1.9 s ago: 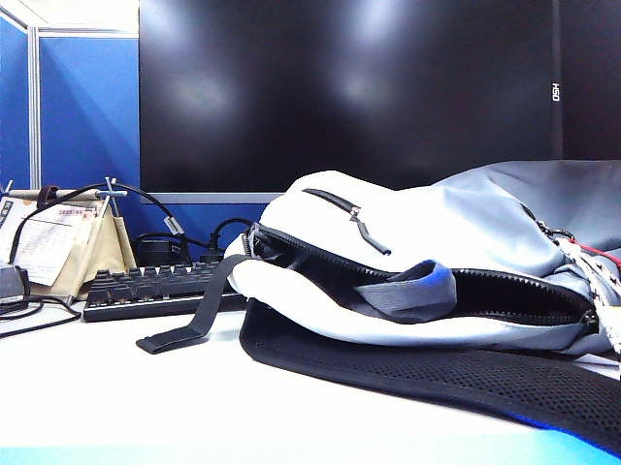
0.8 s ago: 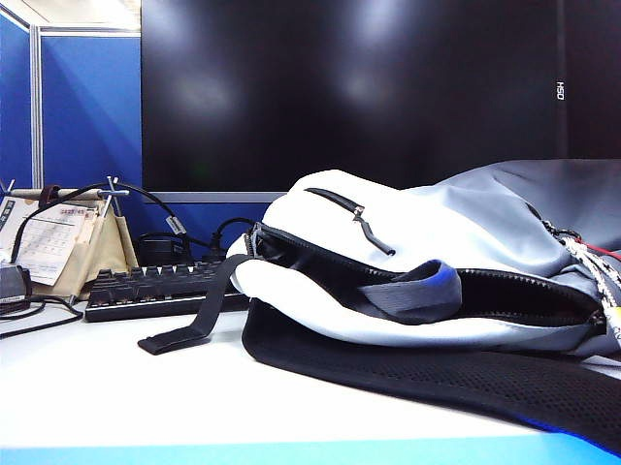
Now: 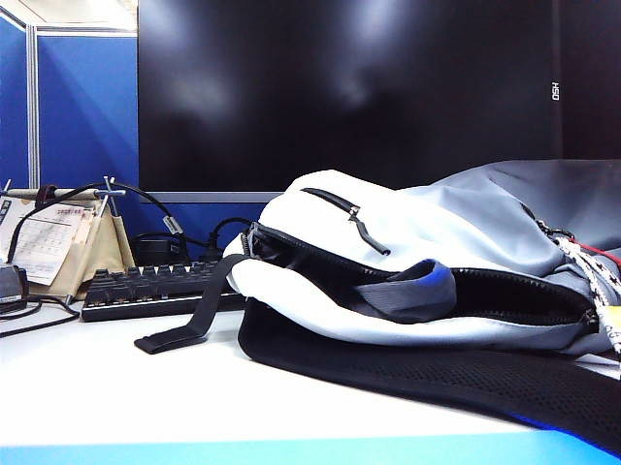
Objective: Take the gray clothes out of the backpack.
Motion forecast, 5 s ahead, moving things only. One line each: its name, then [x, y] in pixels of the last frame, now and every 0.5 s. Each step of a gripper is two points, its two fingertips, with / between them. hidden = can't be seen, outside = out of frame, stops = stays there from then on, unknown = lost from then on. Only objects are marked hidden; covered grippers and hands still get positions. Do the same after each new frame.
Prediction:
gray clothes: [361, 264] [361, 263] [359, 260] [357, 248] [359, 249] [369, 252] [320, 200] [163, 105] [99, 156] [75, 254] [64, 298]
white and gray backpack: [446, 281] [446, 281] [446, 274] [454, 251] [454, 247] [454, 247] [452, 244] [454, 245] [452, 253] [450, 263] [450, 282]
robot's left gripper: outside [54, 1]/outside [120, 69]/[121, 67] [254, 157]/[289, 147] [326, 211]/[379, 208] [376, 274]/[406, 275] [314, 230]/[324, 230] [172, 50]/[183, 51] [44, 33]/[56, 37] [16, 63]/[80, 81] [33, 18]/[94, 20]
robot's right gripper: outside [304, 186]/[365, 195] [344, 195]/[348, 196] [429, 69]/[432, 72] [418, 67]/[421, 71] [414, 65]/[416, 69] [416, 64]/[419, 68] [429, 67]/[432, 71] [423, 78]/[426, 82] [397, 93]/[400, 96] [294, 122]/[346, 171]

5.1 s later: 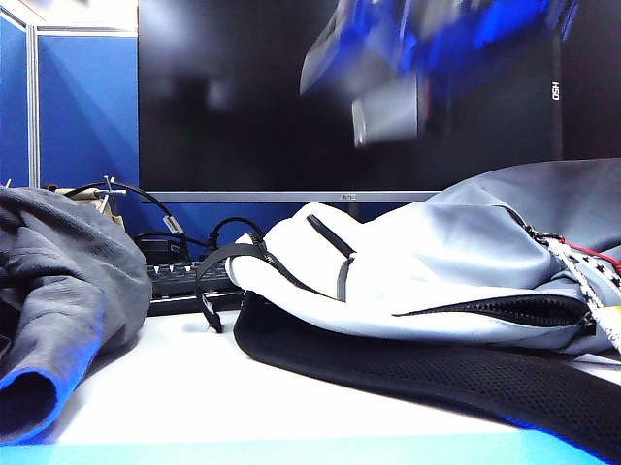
robot's right gripper: [305, 62]/[354, 115] outside outside outside outside outside outside outside outside outside outside

